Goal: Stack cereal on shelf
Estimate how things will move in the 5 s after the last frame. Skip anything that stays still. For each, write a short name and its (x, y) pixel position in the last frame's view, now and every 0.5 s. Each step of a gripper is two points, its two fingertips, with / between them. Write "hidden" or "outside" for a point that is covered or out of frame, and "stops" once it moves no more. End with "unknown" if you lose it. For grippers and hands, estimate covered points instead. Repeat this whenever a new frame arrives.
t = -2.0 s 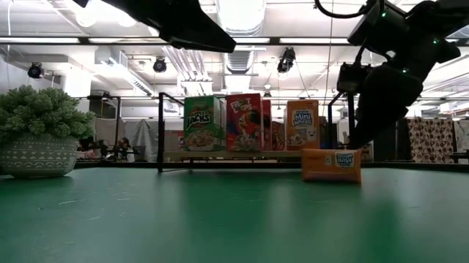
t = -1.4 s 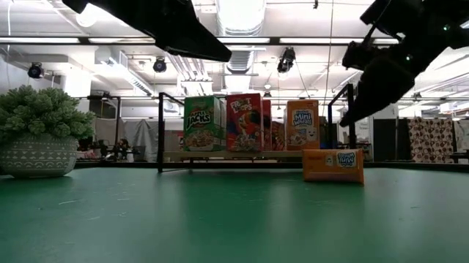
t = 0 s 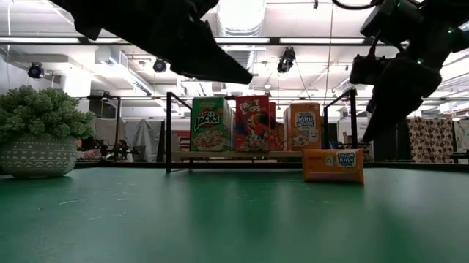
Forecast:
orange Mini Wheats box: (333, 166) (333, 166) (333, 166) (333, 166) (333, 166) (332, 166) (331, 161) (341, 141) (330, 134) (307, 131) (300, 130)
robot's left gripper: (248, 79)/(248, 77) (262, 100)/(265, 98) (282, 111)/(288, 109) (279, 122)/(289, 119) (278, 136)/(283, 135) (292, 153)/(292, 153) (303, 153)/(303, 153) (308, 126)/(308, 126) (313, 128)/(313, 128) (317, 111)/(317, 111) (317, 101)/(317, 101)
robot's right gripper: (366, 143)/(366, 143) (378, 133)/(378, 133) (364, 113)/(364, 114) (378, 130)/(377, 131) (382, 176)/(382, 176) (372, 184)/(372, 184) (363, 176)/(363, 176) (361, 147)/(361, 147) (354, 111)/(354, 111) (340, 117)/(340, 117) (320, 97)/(320, 97)

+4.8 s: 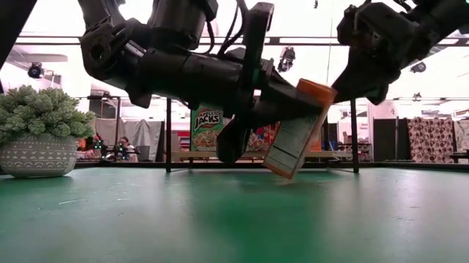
robot's left gripper: (317, 104)/(317, 104) (314, 103)/(314, 103) (309, 96)/(309, 96) (306, 98)/(306, 98) (305, 97)/(305, 97) (279, 80)/(279, 80) (244, 49)/(244, 49) (235, 27)/(235, 27) stops
robot's right gripper: (325, 103)/(325, 103) (319, 97)/(319, 97) (315, 100)/(315, 100) (318, 101)/(318, 101) (324, 92)/(324, 92) (320, 71)/(320, 71) (315, 46)/(313, 49) (312, 49)/(298, 59) (307, 91)/(288, 98) (303, 98)/(289, 102) (302, 97)/(292, 101)

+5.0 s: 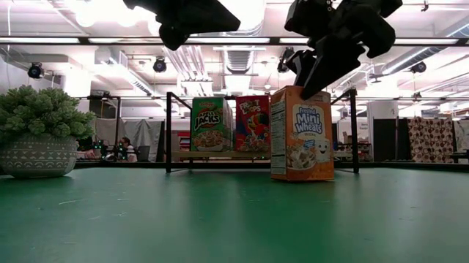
orange Mini Wheats box: (302, 134) (301, 108) (306, 111) (311, 115) (310, 121) stops
robot's left gripper: (237, 25)/(237, 25) (239, 22)/(239, 22) (239, 22)/(239, 22) (239, 22)/(239, 22) (239, 22)/(239, 22) (239, 22)/(239, 22) (239, 22)/(239, 22) (239, 21)/(239, 21) (221, 6)/(221, 6) outside outside
robot's right gripper: (302, 97)/(292, 101) (303, 72)/(295, 77) (302, 66)/(299, 69) (308, 91)/(307, 93) (306, 98)/(305, 99) (306, 101)/(304, 102) (304, 101)/(303, 101) (305, 97)/(303, 98) (275, 61)/(275, 65) (245, 71)/(245, 72) (251, 94)/(251, 94)

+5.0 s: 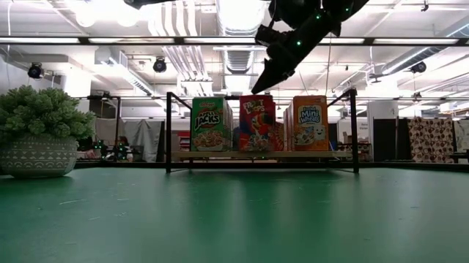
robot's left gripper: outside outside outside outside outside outside outside outside (126, 13)/(126, 13) (116, 15)/(116, 15) (102, 26)/(102, 26)
robot's right gripper: (251, 94)/(251, 94) (250, 89)/(250, 89) (244, 98)/(244, 98) (248, 98)/(248, 98) (248, 97)/(248, 97) (246, 85)/(246, 85) (246, 42)/(246, 42) (291, 30)/(291, 30) (333, 37)/(333, 37) (356, 34)/(356, 34) (368, 32)/(368, 32)

